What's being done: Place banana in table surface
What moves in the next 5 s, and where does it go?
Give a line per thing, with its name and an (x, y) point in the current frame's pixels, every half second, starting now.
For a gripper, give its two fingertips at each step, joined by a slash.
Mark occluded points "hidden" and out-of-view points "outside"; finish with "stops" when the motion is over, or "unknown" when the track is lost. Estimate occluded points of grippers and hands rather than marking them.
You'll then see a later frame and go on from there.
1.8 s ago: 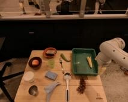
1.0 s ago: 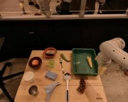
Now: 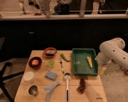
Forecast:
robot's right gripper: (99, 74)/(95, 60) (99, 74)/(95, 60) (99, 73)/(94, 59) (96, 70)/(89, 58) (94, 70)/(85, 58) (94, 70)/(85, 58) (93, 67)/(83, 57) (93, 66)/(82, 57) (93, 64)/(82, 56) (94, 63)/(83, 55) (95, 63)/(84, 56)

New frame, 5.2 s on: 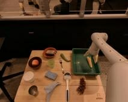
robot's right gripper: (95, 63)/(84, 57) (95, 63)/(84, 57) (96, 64)/(84, 59) (96, 64)/(84, 59) (94, 64)/(82, 59) (92, 64)/(81, 60) (93, 65)/(82, 60) (93, 65)/(83, 61) (89, 64)/(86, 63) (87, 63)/(87, 63) (87, 62)/(86, 62)

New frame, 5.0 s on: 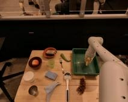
yellow banana: (88, 61) (87, 61) (87, 61) (88, 62) (90, 64) (91, 67) (92, 69) (92, 71) (94, 76) (95, 81) (94, 87)
robot's right gripper: (87, 62)/(86, 62) (86, 62)/(85, 62) (86, 62)/(85, 62) (87, 62)/(86, 62) (90, 66)/(89, 65) (91, 67)/(90, 67) (91, 68)/(90, 67) (91, 70)/(90, 70) (94, 76)/(93, 75) (94, 81)/(94, 80) (93, 86)/(92, 86)

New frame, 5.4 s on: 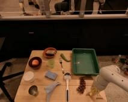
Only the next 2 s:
yellow banana: (93, 91) (92, 93) stops
robot's right gripper: (93, 91)/(92, 90) (93, 93)/(92, 92) (96, 97)/(89, 88) (99, 99)/(87, 86) (99, 99)/(87, 86)

